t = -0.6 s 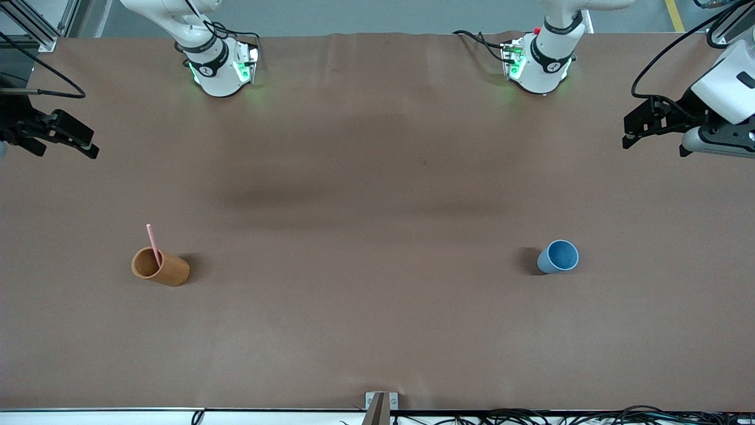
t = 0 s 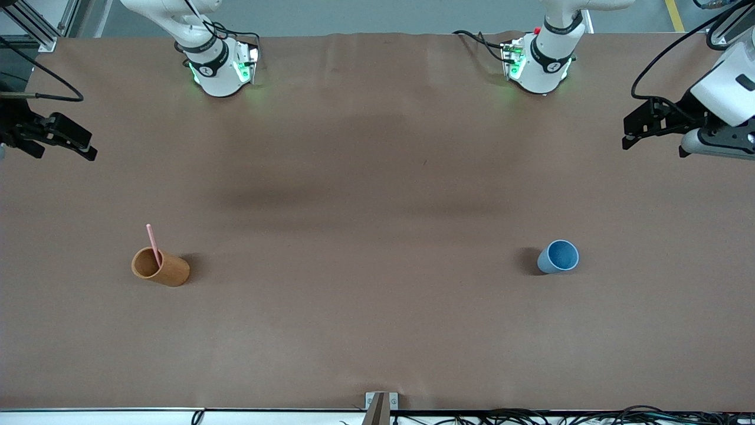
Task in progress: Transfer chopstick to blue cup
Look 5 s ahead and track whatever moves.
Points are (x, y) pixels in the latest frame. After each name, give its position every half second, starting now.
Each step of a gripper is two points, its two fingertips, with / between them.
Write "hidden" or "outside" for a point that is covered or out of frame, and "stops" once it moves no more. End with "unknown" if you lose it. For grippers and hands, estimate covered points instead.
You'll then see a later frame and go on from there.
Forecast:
pink chopstick: (157, 251) (157, 251) (157, 251) (157, 251) (157, 251) (157, 251) (156, 251) (154, 249) (146, 238) (169, 222) (287, 195)
blue cup: (558, 256) (558, 256) (558, 256) (547, 255) (517, 250) (486, 246) (433, 231) (390, 219) stops
robot's left gripper: (626, 146)/(678, 153) (623, 207)/(668, 209) (570, 251)/(604, 251) (561, 255)/(584, 255) (568, 258)/(569, 258) (500, 243)/(502, 243) (424, 216)/(426, 215) (401, 212)/(403, 211) (399, 216)/(403, 215) (403, 225)/(427, 215) (505, 227)/(546, 219)
robot's right gripper: (44, 153)/(93, 156) (43, 154)/(92, 156) (44, 162)/(93, 163) (83, 202)/(127, 203) (121, 218)/(158, 219) (132, 229)/(153, 230) (141, 229)/(151, 229) (135, 234)/(140, 234) (93, 210)/(98, 210) (141, 198)/(146, 198) (270, 162)/(275, 162)

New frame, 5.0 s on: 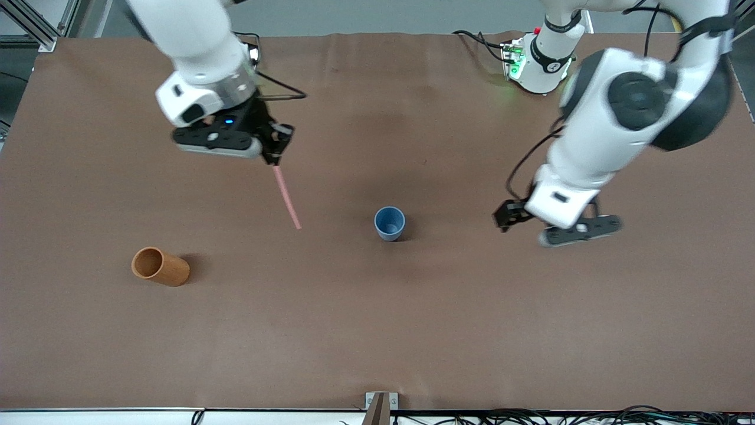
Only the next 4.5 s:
pink chopstick: (287, 195) (336, 197) (384, 199) (388, 203) stops
robot's left gripper: (505, 227)/(546, 219) (613, 191)/(662, 193) (639, 150)/(693, 153) (636, 152)/(689, 155) (636, 151)/(688, 155) (635, 150)/(688, 154) (628, 148)/(681, 153) stops
robot's right gripper: (270, 162)/(275, 162) (353, 165)/(357, 166) (378, 168)/(382, 169) (383, 175)/(388, 176) (378, 179)/(390, 180) (303, 185)/(344, 192) (207, 182)/(252, 190) (112, 148)/(164, 155) (65, 143)/(114, 145) (48, 155)/(98, 156)

